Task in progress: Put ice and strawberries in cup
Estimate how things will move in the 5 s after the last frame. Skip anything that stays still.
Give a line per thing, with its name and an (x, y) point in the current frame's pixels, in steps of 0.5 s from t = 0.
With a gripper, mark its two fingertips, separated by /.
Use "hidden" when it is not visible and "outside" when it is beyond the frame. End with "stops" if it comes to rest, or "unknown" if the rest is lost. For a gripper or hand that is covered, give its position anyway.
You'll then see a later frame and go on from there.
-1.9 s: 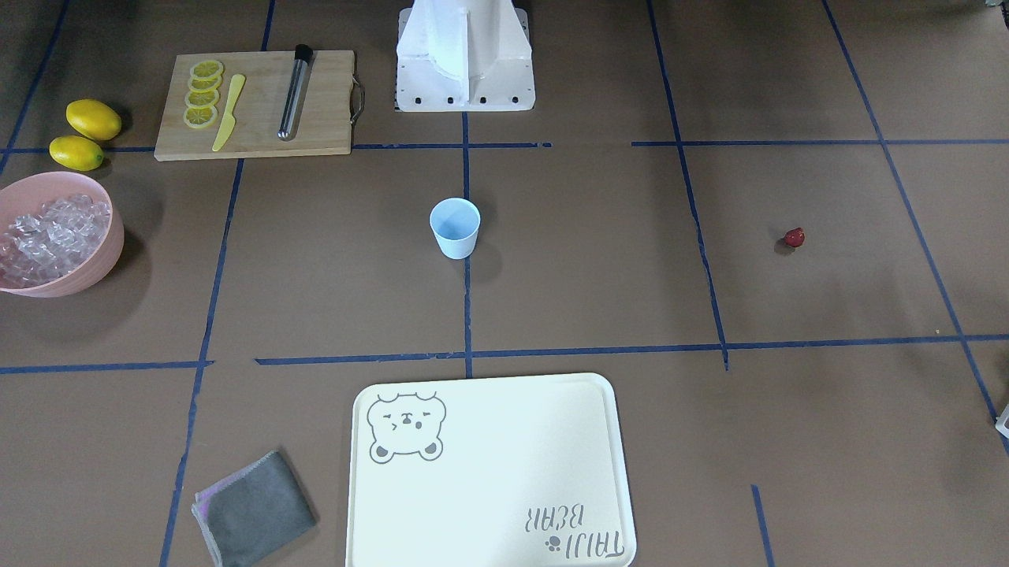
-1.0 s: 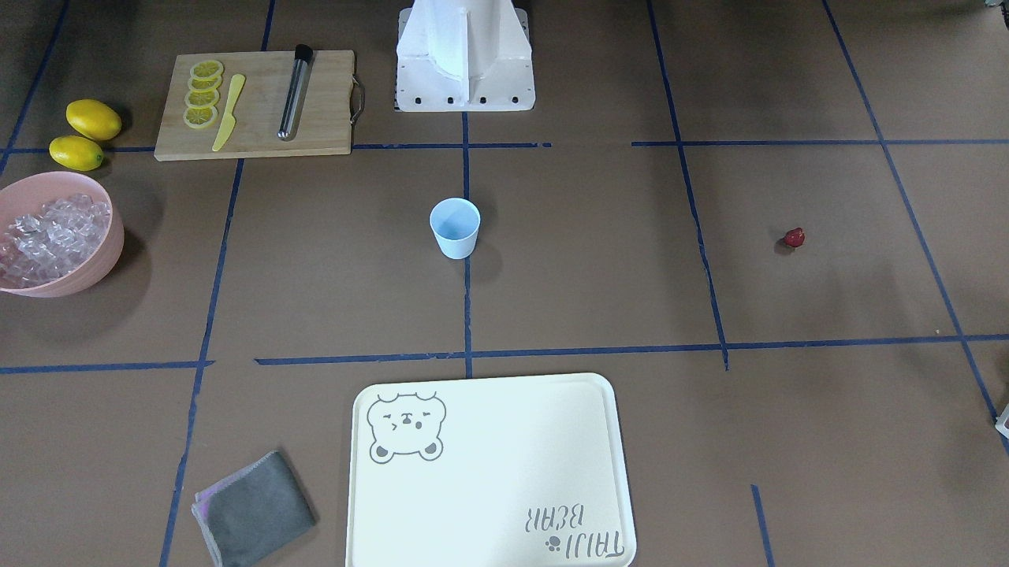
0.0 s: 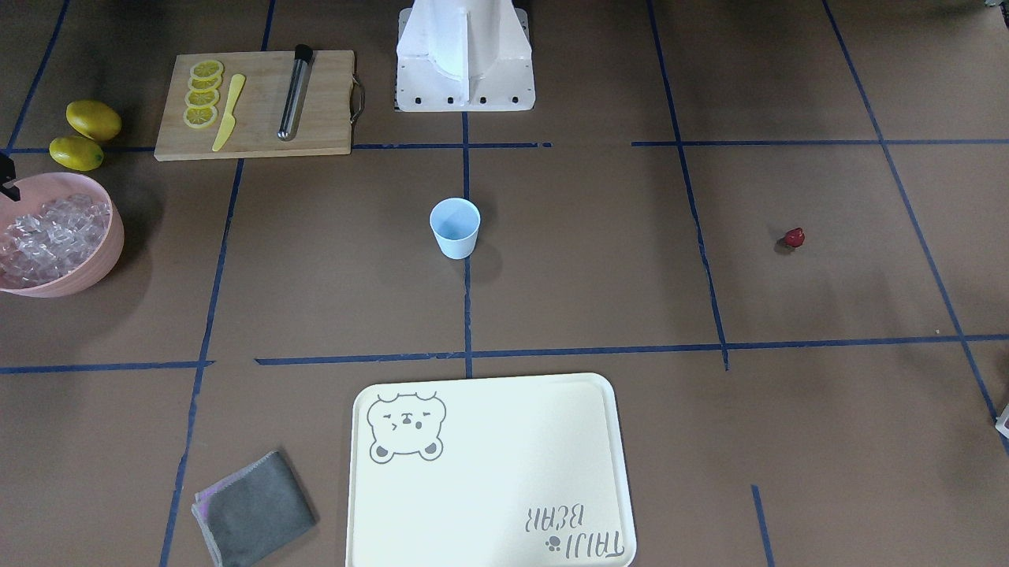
clear ice cube: (28, 224) (28, 224) (28, 224) (28, 224) (28, 224) (28, 224) (21, 213) (10, 197) (119, 191) (264, 188) (374, 186)
robot's right gripper: (20, 197)/outside (48, 197)/outside (54, 201)/(1, 219) (55, 205)/(8, 221) (57, 209)/(13, 226) (54, 211)/(14, 226) (43, 217)/(26, 223) (26, 199)/(10, 205) (81, 167)/(66, 174) (322, 173)/(309, 178) (456, 197)/(443, 200)

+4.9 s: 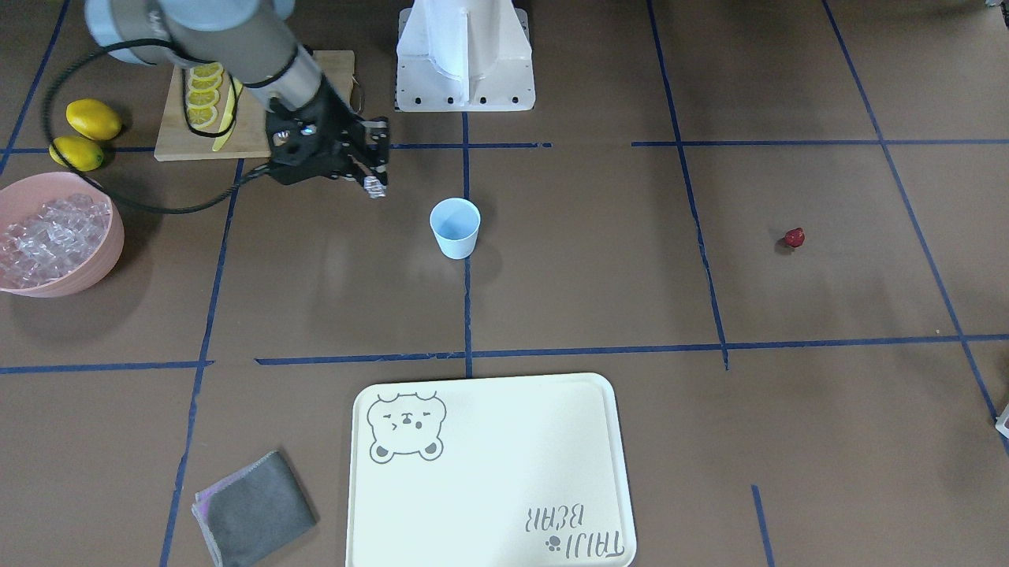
robot's left gripper: outside outside outside outside outside/(1001, 145) outside/(997, 145) stops
robot's right gripper: (438, 192)/(425, 195) (470, 204)/(457, 206) (481, 200)/(441, 207) (469, 193)/(414, 202) (349, 203)/(292, 209) (198, 224)/(138, 225) (95, 230)/(36, 226) (63, 237)/(6, 228) (77, 236)/(22, 227) (84, 236)/(32, 227) (86, 235)/(38, 226)

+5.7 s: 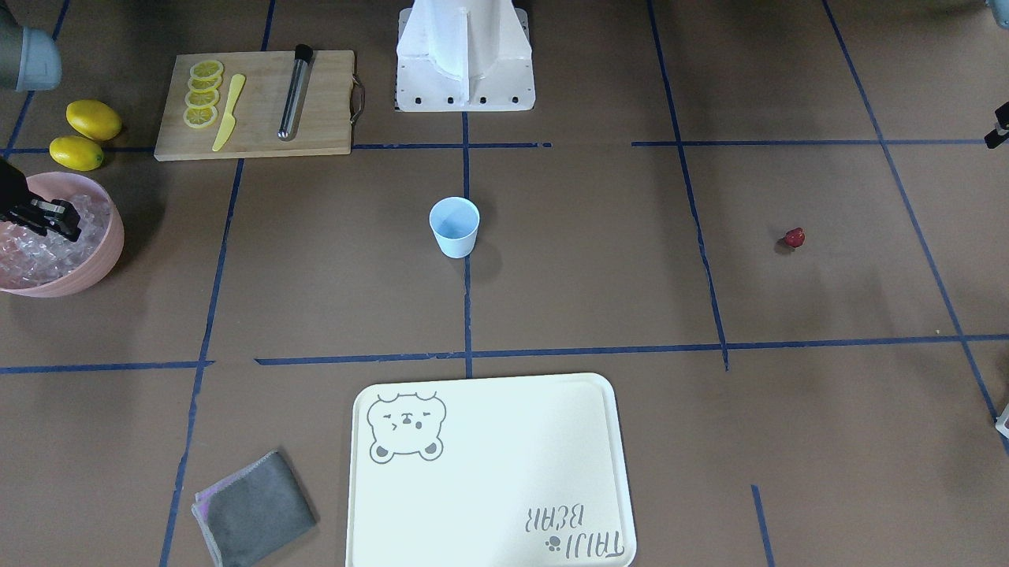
clear ice cube: (66, 235) (70, 231) (102, 227) (154, 222) (295, 218) (441, 213) (455, 225) stops
robot's right gripper: (82, 234)/(54, 230) (81, 232)/(62, 229) (95, 218)/(75, 217) (164, 220)/(145, 219) (359, 215)/(341, 214) (455, 210)/(438, 208) (467, 204)/(446, 203) (471, 198)/(426, 196) (331, 201)/(278, 197) (145, 214)/(81, 214) (48, 213)/outside

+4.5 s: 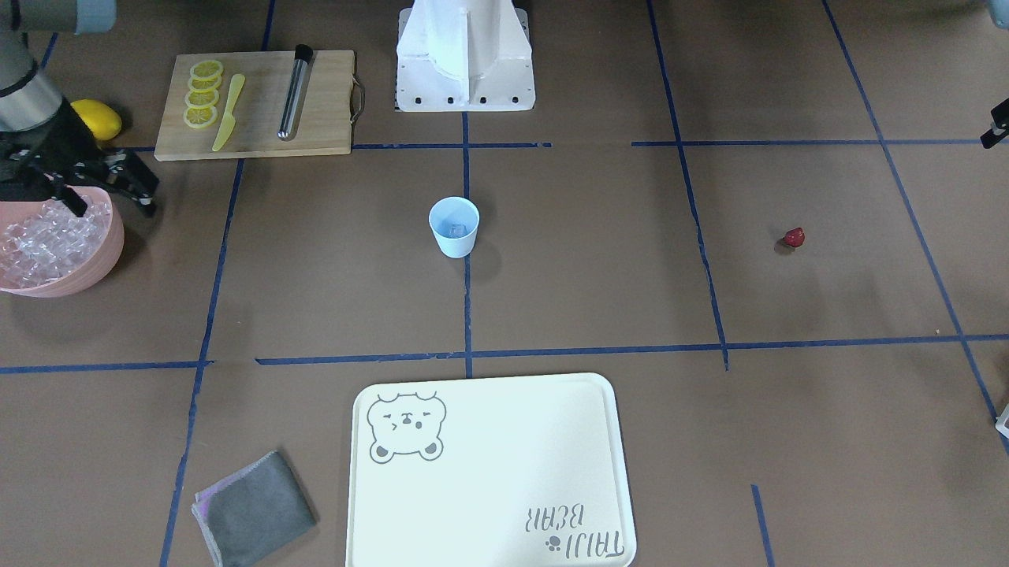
clear ice cube: (28, 252) (28, 252) (28, 252) (28, 252) (28, 252) (28, 252) (28, 252) (63, 246) (174, 229) (283, 212) (385, 204)
robot's right gripper: (160, 214)/(98, 213) (51, 212)/outside (40, 235)/outside (66, 238)/(10, 247) (67, 237)/(14, 244) (59, 244)/(8, 249) (47, 249)/(26, 251) (46, 246)/(31, 247) (98, 230)/(83, 233) (308, 212)/(295, 214) (448, 201)/(435, 203)

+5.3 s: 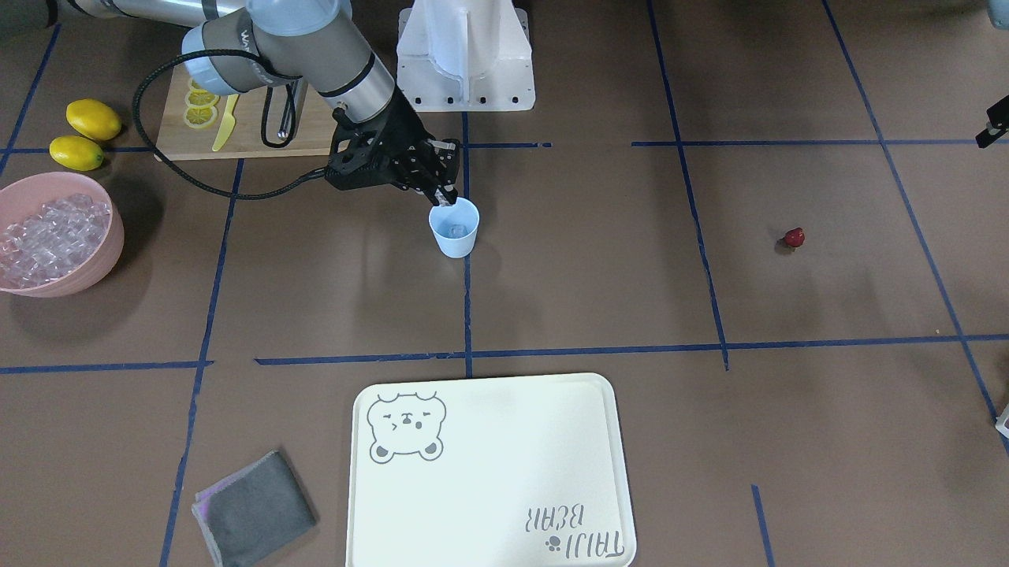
clear ice cube: (445, 200) (460, 197) (460, 209) (457, 222) (456, 230) stops
red strawberry: (793, 238) (793, 238) (793, 238) (793, 238) (793, 238) (793, 238) (793, 238) (793, 238) (797, 238) (754, 227) (685, 211)
robot's left gripper: outside/(981, 144) outside/(982, 144) outside/(981, 145) (989, 168)/(935, 163) (859, 216)/(806, 218) (826, 239)/(775, 244) (817, 250)/(770, 252) (816, 241)/(773, 243) (810, 239)/(782, 240) (796, 234)/(780, 235) (722, 219)/(706, 219)
robot's right gripper: (461, 198)/(449, 199) (468, 197)/(445, 199) (472, 196)/(434, 200) (405, 191)/(358, 194) (226, 203)/(171, 209) (179, 207)/(121, 216) (179, 206)/(121, 216) (182, 206)/(124, 215) (185, 205)/(127, 214) (183, 202)/(126, 212) (149, 196)/(92, 206)

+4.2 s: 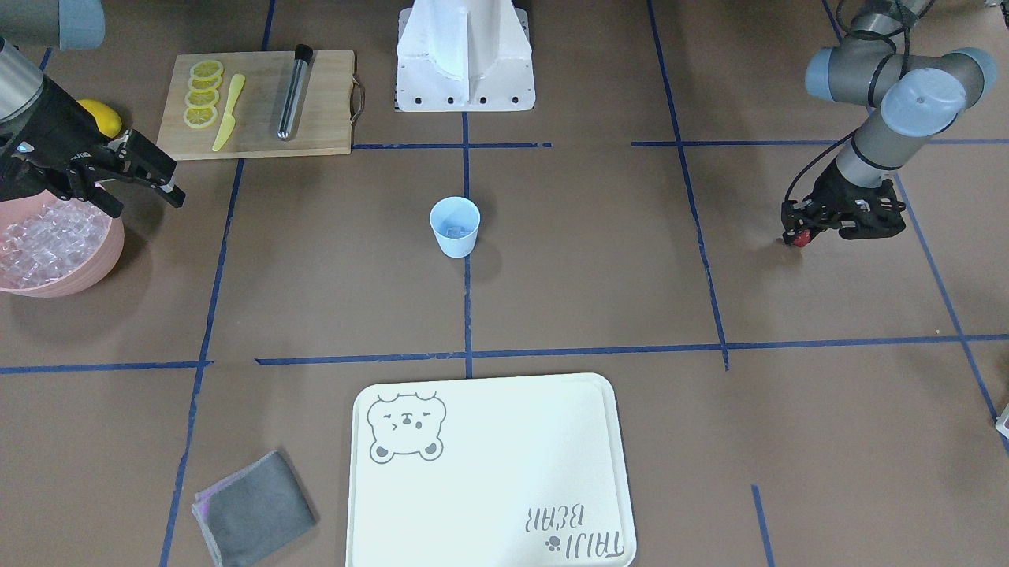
red strawberry: (799, 238) (730, 221) (660, 205) (563, 194) (478, 192) (461, 197) (459, 208) (456, 219) stops
robot's left gripper: (803, 239)/(787, 240) (783, 229)/(766, 229) (666, 209)/(649, 209) (531, 178)/(513, 176) (479, 196)/(460, 195) (467, 198)/(445, 197) (497, 201)/(442, 198) (636, 200)/(578, 194) (858, 186)/(790, 174) outside/(976, 157) outside/(1007, 134)
robot's right gripper: (185, 204)/(127, 214) (178, 200)/(121, 210) (130, 194)/(72, 204) (105, 190)/(47, 200) (102, 189)/(44, 198) (102, 188)/(44, 197) (94, 188)/(35, 197) outside outside outside outside

